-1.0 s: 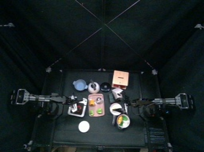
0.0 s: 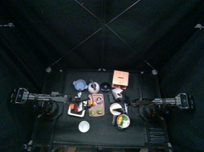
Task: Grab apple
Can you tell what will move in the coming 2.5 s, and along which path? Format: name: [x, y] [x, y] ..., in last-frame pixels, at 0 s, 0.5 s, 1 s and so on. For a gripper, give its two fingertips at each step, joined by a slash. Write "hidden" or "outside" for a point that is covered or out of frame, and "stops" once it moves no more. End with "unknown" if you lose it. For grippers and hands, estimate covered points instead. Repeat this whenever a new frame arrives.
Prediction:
robot's left gripper: [91, 100]/[91, 108] [90, 100]/[91, 108] [89, 102]/[91, 109] [80, 104]/[84, 110] [78, 105]/[81, 111] [78, 106]/[81, 113]

